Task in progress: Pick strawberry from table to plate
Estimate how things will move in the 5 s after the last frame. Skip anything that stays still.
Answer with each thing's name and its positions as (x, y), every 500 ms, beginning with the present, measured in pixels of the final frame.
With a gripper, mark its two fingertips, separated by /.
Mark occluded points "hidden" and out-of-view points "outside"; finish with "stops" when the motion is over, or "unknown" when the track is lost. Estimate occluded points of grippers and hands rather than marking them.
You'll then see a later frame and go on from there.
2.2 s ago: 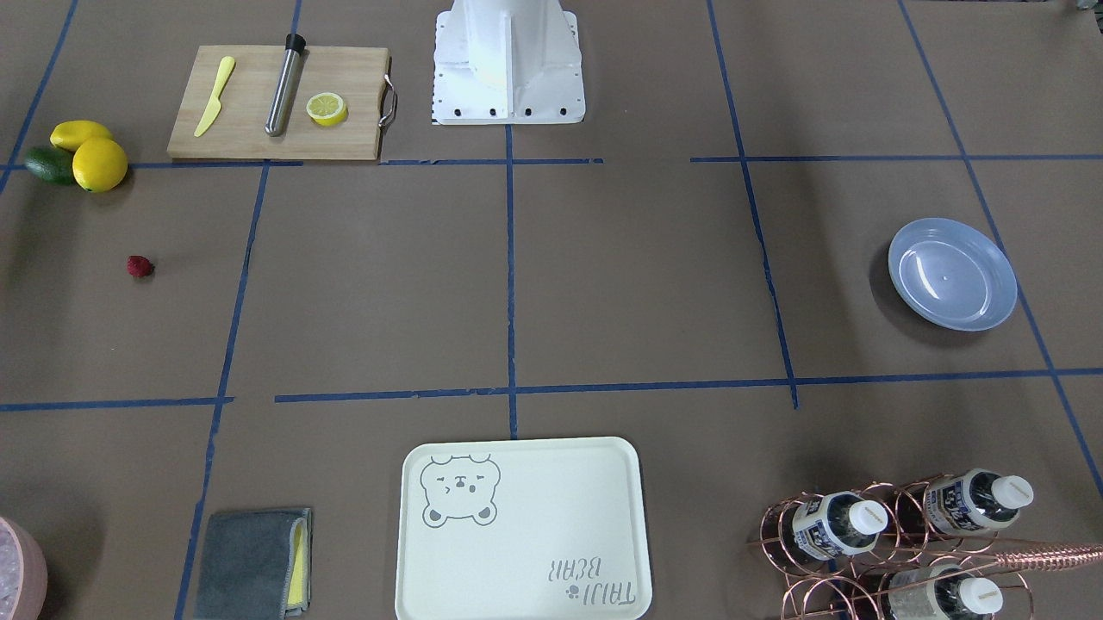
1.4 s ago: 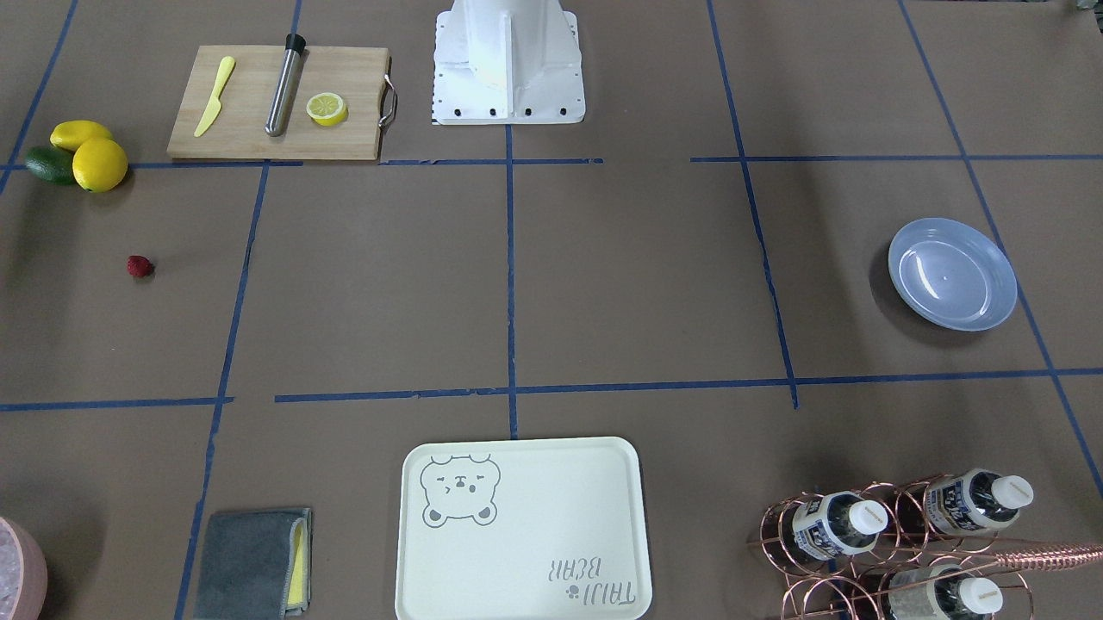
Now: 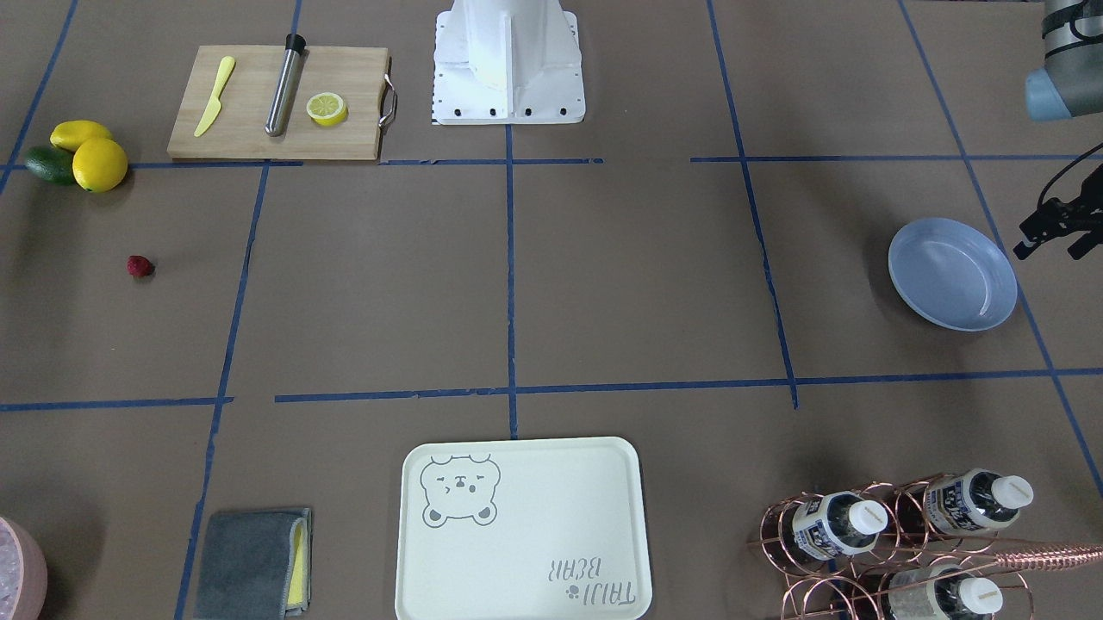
light blue plate: (953, 274) (953, 274) (953, 274) (947, 273) (935, 271) (849, 271) (699, 271) (553, 272) (533, 272) (513, 272) (508, 272)
robot's left gripper: (1058, 259)/(1008, 258) (1040, 265)/(990, 264) (1021, 272)/(977, 270) (996, 276)/(984, 275) (988, 269)/(984, 269) (1000, 270)/(997, 271) (837, 283)/(834, 284) (616, 244)/(613, 246) (566, 242)/(562, 243) (593, 229)/(555, 239) (666, 237)/(612, 248)
robot's right gripper: outside outside outside outside outside outside outside outside outside outside (41, 235)/outside

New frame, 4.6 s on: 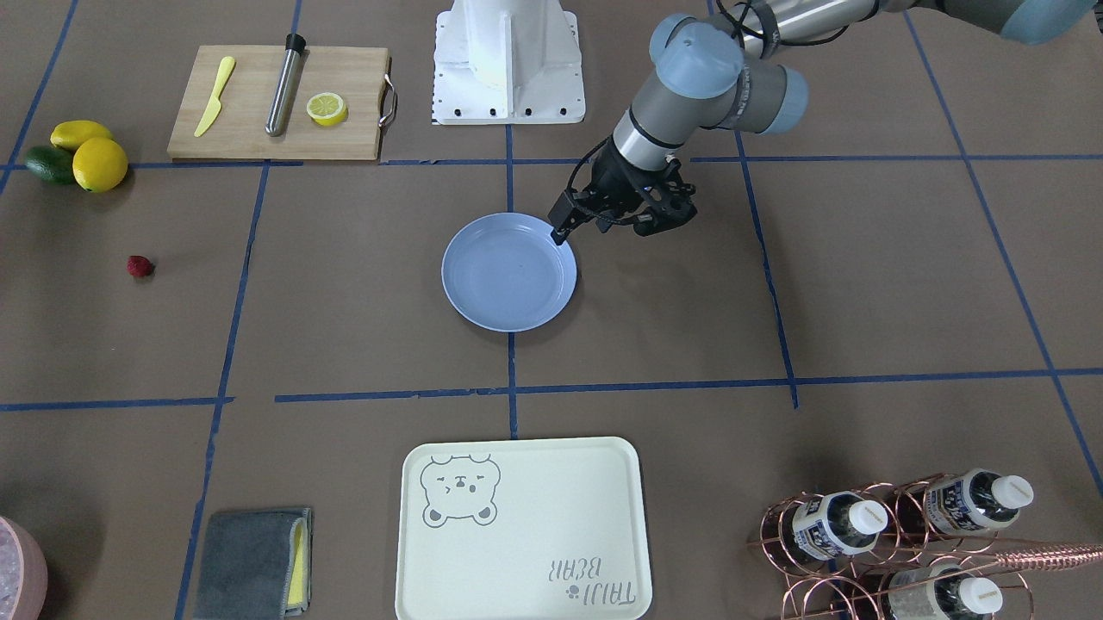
red strawberry: (140, 265) (140, 265) (140, 265) (140, 265) (140, 265) (140, 265) (140, 265) (140, 265) (141, 264) (151, 256) (207, 260)
robot's left gripper: (607, 229)/(564, 240) (679, 240)/(624, 249) (732, 245)/(673, 252) (739, 248)/(680, 255) stops
robot's right gripper: outside (72, 238)/outside (164, 251)/(95, 261) (168, 266)/(100, 276) (154, 265)/(87, 273) (155, 269)/(93, 275) (156, 269)/(116, 274) (152, 268)/(119, 273) (148, 268)/(120, 272) (158, 261)/(137, 264) (217, 262)/(195, 268)

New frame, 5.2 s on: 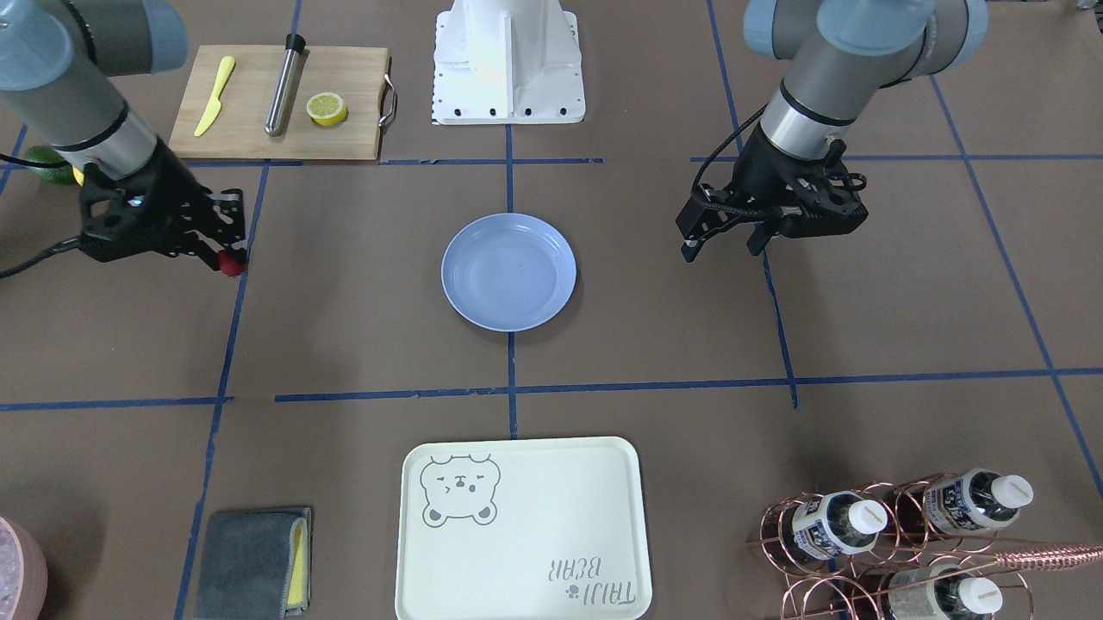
red strawberry: (229, 262) (369, 268) (469, 274) (487, 279) (490, 286) (487, 295) stops
robot's left gripper: (752, 253)/(691, 258) (771, 257)/(710, 260) (775, 259)/(714, 261) (776, 258)/(714, 261) (777, 259)/(715, 261) (788, 262)/(726, 263) (909, 282)/(839, 278) outside/(1040, 265) outside outside outside
robot's right gripper: (263, 264)/(241, 269) (424, 269)/(403, 273) (486, 274)/(466, 277) (503, 265)/(482, 267) (526, 256)/(469, 262) (503, 256)/(440, 261) (345, 271)/(267, 282) (64, 286)/outside outside outside outside

